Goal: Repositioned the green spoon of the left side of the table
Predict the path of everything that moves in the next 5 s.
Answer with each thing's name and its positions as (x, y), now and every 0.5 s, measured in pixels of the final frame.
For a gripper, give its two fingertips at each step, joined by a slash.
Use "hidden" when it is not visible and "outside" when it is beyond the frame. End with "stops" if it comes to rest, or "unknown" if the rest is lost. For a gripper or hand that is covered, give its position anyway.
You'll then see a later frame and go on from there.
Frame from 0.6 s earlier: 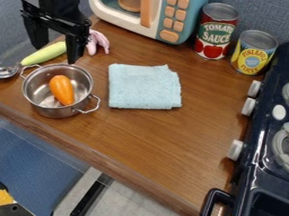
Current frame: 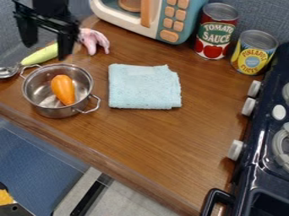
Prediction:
green-handled metal spoon: (34, 59) (34, 59) (34, 59) (34, 59) (28, 51) (19, 42) (18, 29) (27, 10) (42, 8) (64, 13) (83, 23)
orange toy carrot: (63, 90) (63, 90) (63, 90) (63, 90) (64, 87) (65, 84) (67, 83) (70, 86) (72, 86) (72, 87) (68, 88)
pink plush toy: (92, 40) (92, 40) (92, 40) (92, 40) (92, 40) (92, 40) (92, 40) (92, 40) (92, 40) (96, 44) (106, 53)
black robot gripper: (29, 46)/(63, 59) (29, 48)/(61, 59) (30, 51)/(59, 60) (30, 53)/(57, 60) (25, 44)/(49, 49) (18, 32)/(39, 36) (14, 24)/(33, 28) outside outside outside (67, 17)/(80, 11)

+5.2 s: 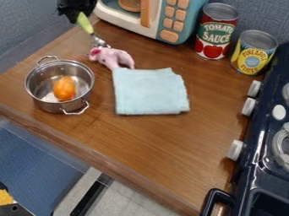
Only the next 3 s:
green-handled metal spoon: (89, 30) (95, 33) (101, 37) (106, 40) (104, 48) (101, 55) (102, 54)
orange toy carrot: (65, 88) (60, 88) (56, 87) (52, 87) stops
pink plush toy: (112, 59) (118, 69) (123, 79) (129, 89) stops
light blue folded cloth: (150, 92) (160, 100) (170, 108) (180, 116) (182, 117) stops
black robot gripper: (74, 23)/(86, 16) (79, 26)/(93, 19) (85, 30)/(99, 23) (91, 34)/(105, 26) (88, 45)/(101, 37) (83, 56)/(96, 47) (77, 61)/(97, 48)

